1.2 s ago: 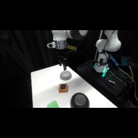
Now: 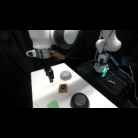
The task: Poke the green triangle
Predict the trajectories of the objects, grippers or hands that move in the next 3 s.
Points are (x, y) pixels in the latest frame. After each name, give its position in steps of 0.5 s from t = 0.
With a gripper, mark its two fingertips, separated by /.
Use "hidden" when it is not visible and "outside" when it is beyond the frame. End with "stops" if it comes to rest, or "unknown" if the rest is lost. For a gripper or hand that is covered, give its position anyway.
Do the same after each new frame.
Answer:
black two-finger robot gripper: (52, 82)/(47, 76) (51, 88)/(48, 84) (50, 94)/(48, 92) (49, 99)/(49, 98) (50, 104)/(49, 103) (50, 106)/(49, 105) (50, 103)/(48, 98)

